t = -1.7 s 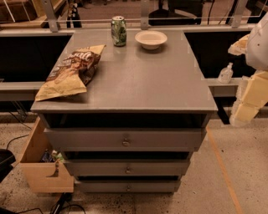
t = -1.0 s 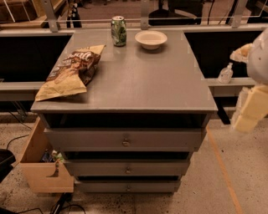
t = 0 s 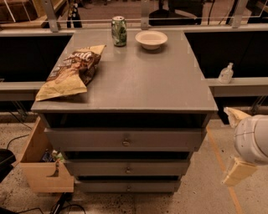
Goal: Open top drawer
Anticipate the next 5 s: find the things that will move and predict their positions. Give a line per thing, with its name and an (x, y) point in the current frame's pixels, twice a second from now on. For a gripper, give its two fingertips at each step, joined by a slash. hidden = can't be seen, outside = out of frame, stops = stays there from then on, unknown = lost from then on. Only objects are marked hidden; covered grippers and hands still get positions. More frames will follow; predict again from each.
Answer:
robot gripper: (225, 110)/(224, 183) (205, 117)/(209, 188) (196, 123)/(201, 191) (191, 127)/(197, 192) (183, 129)/(192, 190) (177, 128)/(187, 184) (177, 126)/(185, 173) (177, 127)/(182, 162) (177, 127)/(178, 150) (178, 131)/(179, 151) (178, 134)/(179, 152)

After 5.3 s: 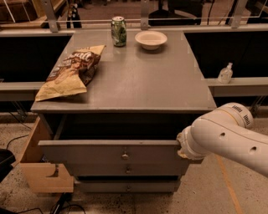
robot gripper: (178, 136)/(180, 153) (178, 138)/(180, 154) (178, 139)/(180, 155) (178, 139)/(180, 155) (178, 139)/(180, 155) (178, 139)/(180, 155) (178, 139)/(180, 155) (178, 138)/(181, 159) (176, 134)/(184, 171) (175, 131)/(186, 179) (179, 138)/(186, 167)

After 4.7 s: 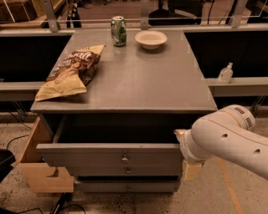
robot gripper: (175, 131)/(186, 179) (181, 142)/(185, 161) (185, 136)/(191, 160) (186, 124)/(198, 168) (186, 116)/(201, 176) (187, 133)/(193, 158) (189, 139)/(190, 149) (188, 137)/(188, 145) (183, 132)/(184, 139) (178, 128)/(178, 135) (174, 129)/(175, 135)

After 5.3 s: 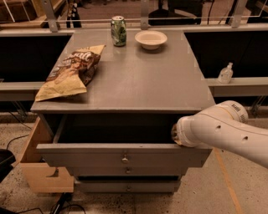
gray top drawer: (125, 143) (125, 146) (125, 147) (124, 154) (124, 160) (124, 160) (124, 160) (124, 160) (124, 160) (124, 164) (123, 168)
robot gripper: (172, 131)/(173, 138) (171, 134)/(173, 141) (174, 139)/(175, 146) (178, 150)/(181, 157) (182, 162)/(186, 169) (181, 160)/(186, 168) (178, 155)/(182, 163) (175, 159)/(178, 165) (173, 166)/(176, 173) (173, 177)/(176, 183) (170, 186)/(174, 191)

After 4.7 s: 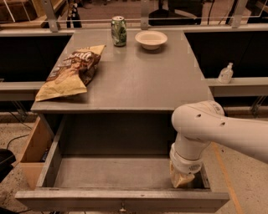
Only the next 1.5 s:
gray top drawer: (124, 166) (123, 169) (123, 172) (123, 174)
robot gripper: (173, 181)/(176, 186) (169, 189)/(174, 194) (166, 197)/(171, 201) (166, 199)/(171, 204)

